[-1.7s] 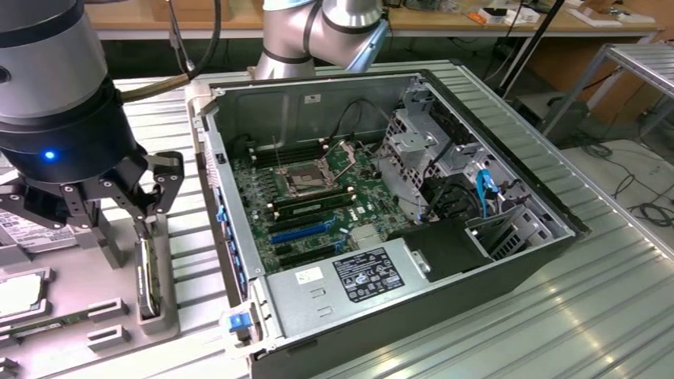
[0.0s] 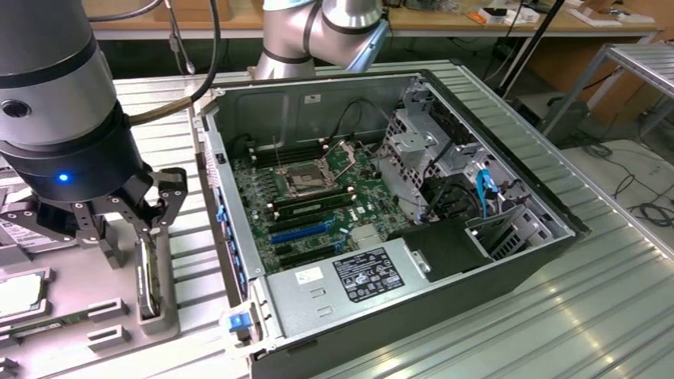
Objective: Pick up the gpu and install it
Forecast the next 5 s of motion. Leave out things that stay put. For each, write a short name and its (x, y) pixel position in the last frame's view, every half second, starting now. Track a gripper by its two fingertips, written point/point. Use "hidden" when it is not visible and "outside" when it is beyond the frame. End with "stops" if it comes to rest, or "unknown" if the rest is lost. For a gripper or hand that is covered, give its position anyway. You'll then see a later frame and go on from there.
gripper: (150, 242)/(115, 248) (151, 244)/(117, 250) (152, 247)/(118, 253) (154, 250)/(120, 256) (155, 253)/(122, 259) (156, 255)/(123, 261) (156, 258)/(124, 265) (155, 261)/(123, 267) (154, 261)/(122, 267) (155, 263)/(123, 269) (157, 268)/(126, 274)

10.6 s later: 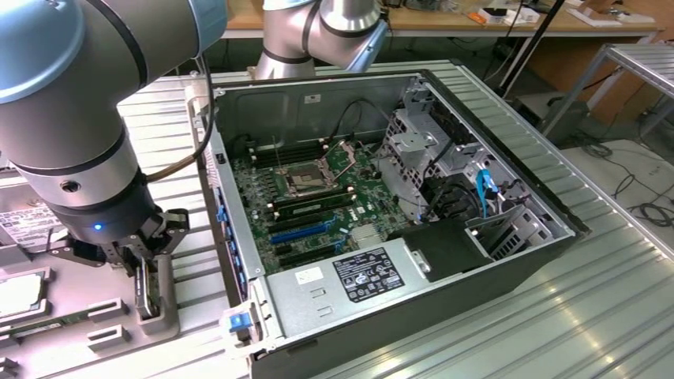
gripper: (152, 265)/(136, 268) (152, 265)/(136, 268) (151, 265)/(136, 268) (151, 265)/(136, 268) (151, 265)/(136, 268) (150, 263)/(134, 266) (148, 261)/(133, 264) (147, 259)/(131, 262) (146, 257)/(130, 260) stops

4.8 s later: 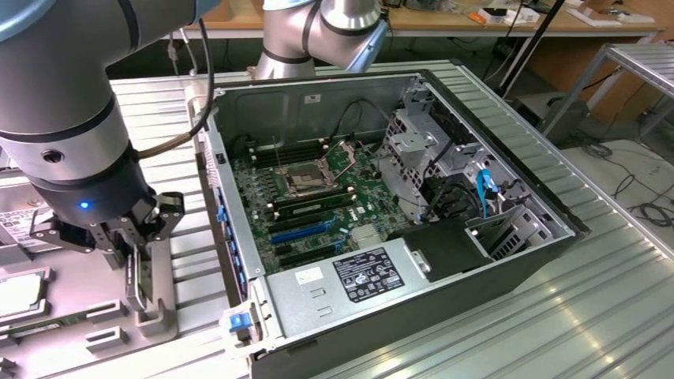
graphics card: (138, 270) (137, 267) (136, 266) (136, 265) (136, 265) (135, 264) (134, 263) (133, 261) (131, 259) stops
gripper: (144, 254)/(128, 257) (143, 251)/(127, 254) (142, 249)/(125, 252) (142, 249)/(125, 252) (142, 249)/(126, 252) (142, 249)/(125, 252) (141, 246)/(124, 249) (139, 244)/(123, 247) (139, 242)/(121, 244) stops

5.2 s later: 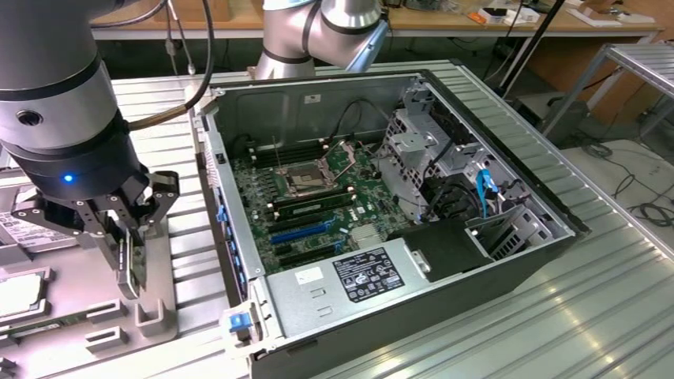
graphics card: (131, 255) (130, 253) (129, 252) (128, 250) (127, 248) (126, 246) (125, 244) (124, 242) (124, 240) stops
gripper: (137, 238)/(120, 241) (137, 237)/(119, 240) (136, 235)/(118, 238) (135, 234)/(118, 236) (134, 231)/(116, 234) (133, 229)/(115, 231) (132, 226)/(114, 229) (132, 225)/(114, 228) (131, 223)/(112, 225) stops

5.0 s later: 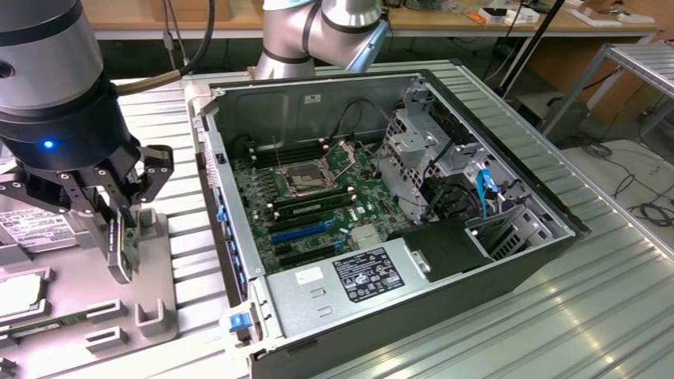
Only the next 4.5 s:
graphics card: (122, 237) (121, 235) (120, 234) (119, 231) (119, 230) (118, 229) (117, 226) (116, 224) (115, 221) (114, 219)
gripper: (129, 219)/(111, 222) (129, 218)/(110, 221) (128, 216)/(109, 219) (127, 215)/(109, 217) (127, 213)/(108, 216) (126, 212)/(107, 214) (125, 210)/(106, 213) (124, 208)/(105, 211) (124, 206)/(104, 209) (122, 203)/(103, 206)

